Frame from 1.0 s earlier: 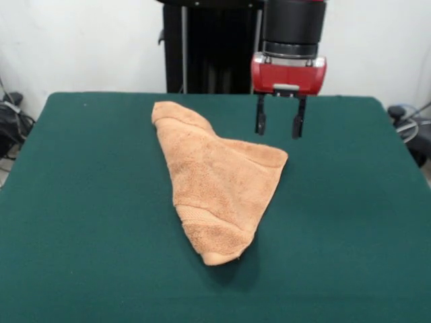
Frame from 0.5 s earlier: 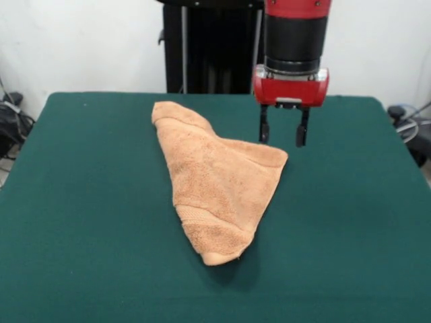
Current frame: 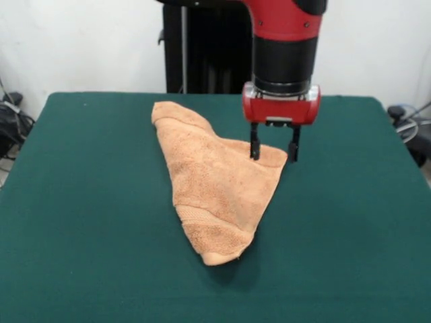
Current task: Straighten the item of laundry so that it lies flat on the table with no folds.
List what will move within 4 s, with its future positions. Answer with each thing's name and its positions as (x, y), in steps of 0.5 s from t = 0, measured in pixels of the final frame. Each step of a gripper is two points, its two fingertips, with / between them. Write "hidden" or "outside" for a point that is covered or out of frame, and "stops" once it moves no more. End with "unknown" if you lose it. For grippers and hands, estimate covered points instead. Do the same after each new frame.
peach towel: (215, 182) (215, 182) (215, 182) (215, 182) (215, 182) (216, 182) (216, 182) (218, 183) (224, 185)
gripper: (290, 159)/(263, 158) (266, 171)/(238, 169) (258, 149)/(231, 146) (264, 144)/(237, 141) (268, 166)/(242, 164) (258, 176)/(234, 174) (257, 179)/(234, 177) (264, 188)/(241, 187) (264, 193)/(254, 192)

